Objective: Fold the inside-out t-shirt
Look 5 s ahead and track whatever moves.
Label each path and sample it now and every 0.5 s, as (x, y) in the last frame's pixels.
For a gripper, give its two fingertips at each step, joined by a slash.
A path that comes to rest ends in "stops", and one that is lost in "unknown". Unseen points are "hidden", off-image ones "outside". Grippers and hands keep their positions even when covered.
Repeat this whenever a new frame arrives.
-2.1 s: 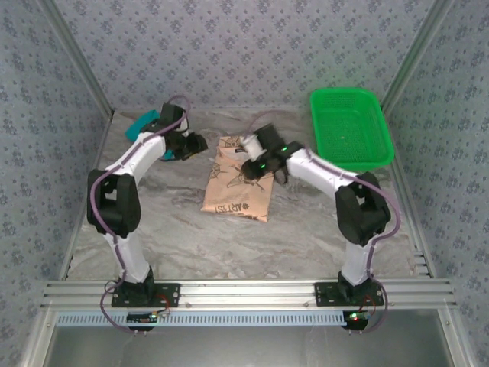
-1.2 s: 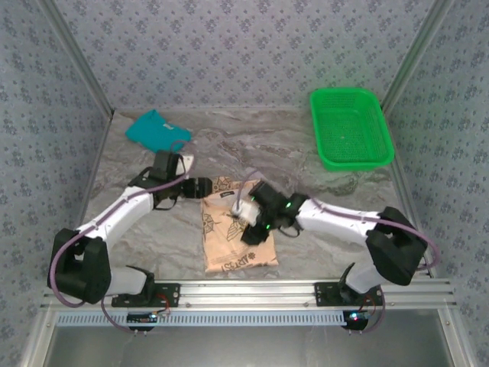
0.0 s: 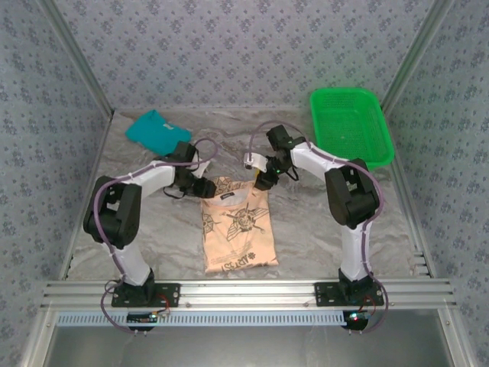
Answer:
peach printed t-shirt: (238, 225) (238, 225) (238, 225) (236, 218) (236, 217) (236, 217) (237, 217) (237, 216) (238, 213) (238, 213) (240, 208)
robot's left gripper: (203, 193)/(213, 194) (196, 195)/(209, 196) (206, 198)/(207, 198) (206, 179)/(218, 176) (189, 170)/(204, 166) (198, 191)/(213, 187) (201, 189)/(215, 185) (217, 184)/(218, 184) (199, 178)/(214, 179) (209, 154)/(217, 173) (216, 168)/(218, 187)
robot's right gripper: (255, 186)/(257, 178) (256, 185)/(257, 176) (255, 188)/(255, 188) (257, 181)/(258, 177) (269, 170)/(283, 160) (262, 176)/(279, 168) (255, 182)/(261, 178) (261, 183)/(261, 183) stops

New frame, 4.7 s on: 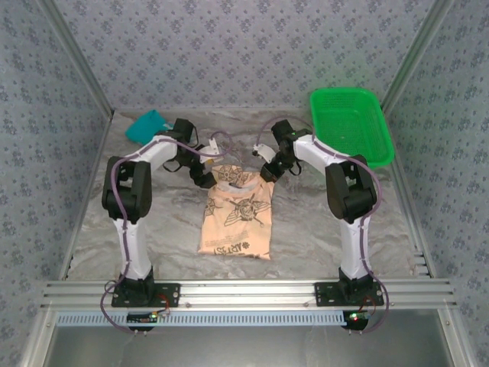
peach printed t-shirt: (238, 213) (241, 204) (243, 195) (244, 190) (246, 200) (251, 218) (255, 216) (256, 209) (255, 203) stops
robot's left gripper: (211, 164)/(216, 183) (221, 170)/(221, 179) (217, 180)/(217, 181) (209, 140)/(209, 140) (216, 235)/(216, 236) (222, 252)/(222, 253) (225, 220)/(225, 220) (224, 198)/(224, 199) (226, 187)/(229, 194) (210, 146)/(222, 156) (179, 158)/(206, 160)
robot's right gripper: (263, 179)/(264, 179) (264, 182)/(265, 182) (266, 177)/(267, 177) (269, 134)/(270, 134) (274, 222)/(274, 222) (283, 237)/(283, 237) (283, 213)/(283, 212) (281, 195)/(281, 195) (280, 195)/(284, 192) (283, 170)/(293, 163) (277, 187)/(289, 181)

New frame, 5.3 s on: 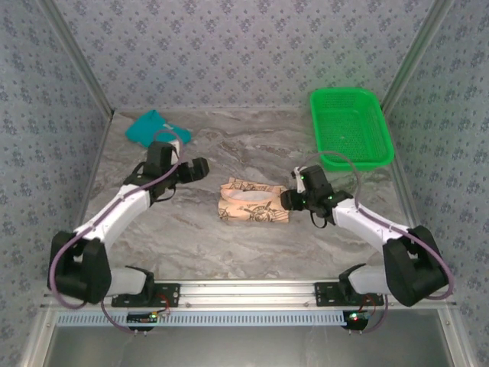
peach printed t-shirt: (255, 202) (255, 202) (253, 204) (249, 203) (245, 200) (206, 172) (160, 145) (152, 125) (169, 138) stops
robot's left gripper: (182, 172)/(205, 166) (216, 192)/(236, 186) (227, 189)/(239, 187) (220, 202)/(230, 202) (227, 194)/(227, 194) (177, 154)/(178, 154) (136, 130)/(137, 130) (129, 100)/(130, 100) (146, 116)/(163, 113) (130, 94)/(155, 90) (139, 119)/(167, 115)
robot's right gripper: (284, 198)/(298, 196) (281, 192)/(295, 192) (273, 195)/(276, 195) (273, 194)/(274, 194) (266, 189)/(267, 189) (228, 164)/(229, 163) (180, 141)/(181, 141) (179, 126)/(180, 126) (197, 131)/(206, 137) (197, 135)/(212, 138) (230, 142)/(251, 135)

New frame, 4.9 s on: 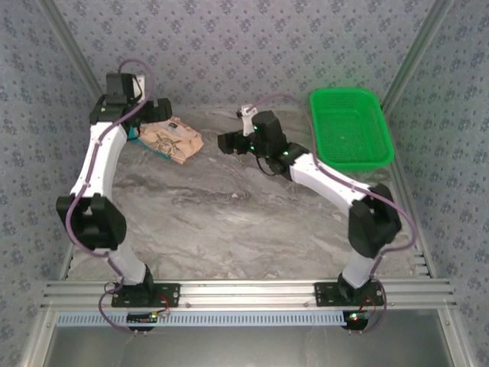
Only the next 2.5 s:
robot's left gripper: (137, 112)/(165, 109) (141, 158)/(169, 154) (133, 186)/(161, 183) (146, 181)/(172, 182) (144, 173)/(170, 173) (144, 176)/(169, 175)
robot's right gripper: (221, 137)/(241, 131) (279, 170)/(303, 166) (332, 185)/(360, 191) (340, 189)/(367, 195) (328, 179)/(354, 181) (326, 174)/(352, 176)

